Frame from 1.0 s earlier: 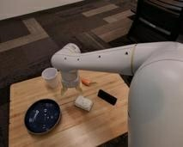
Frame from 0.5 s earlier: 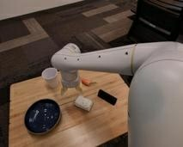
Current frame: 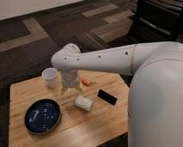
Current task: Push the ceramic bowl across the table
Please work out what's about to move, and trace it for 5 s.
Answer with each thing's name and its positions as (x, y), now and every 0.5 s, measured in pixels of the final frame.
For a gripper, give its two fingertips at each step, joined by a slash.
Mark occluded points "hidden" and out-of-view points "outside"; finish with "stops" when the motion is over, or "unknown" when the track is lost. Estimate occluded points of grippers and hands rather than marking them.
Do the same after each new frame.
dark blue ceramic bowl: (43, 117) (43, 117) (43, 117) (43, 117) (43, 117) (43, 117) (43, 117) (43, 117) (41, 117) (29, 123) (15, 132)
robot's right gripper: (64, 96)/(82, 94) (64, 96)/(82, 94) (64, 96)/(82, 94) (64, 96)/(82, 94) (64, 96)/(82, 94) (64, 96)/(82, 94) (66, 99)/(83, 96) (65, 106)/(82, 102) (63, 110)/(80, 105) (43, 113)/(58, 103) (25, 105)/(38, 93)

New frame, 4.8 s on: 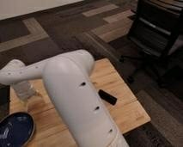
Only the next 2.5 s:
dark blue ceramic bowl: (15, 132) (15, 132) (15, 132) (14, 132) (11, 135) (8, 138)
robot's right gripper: (26, 112)/(40, 99) (33, 99)/(46, 87) (41, 103)/(56, 92) (41, 104)/(56, 93) (38, 106)/(52, 93) (28, 115)/(41, 101)

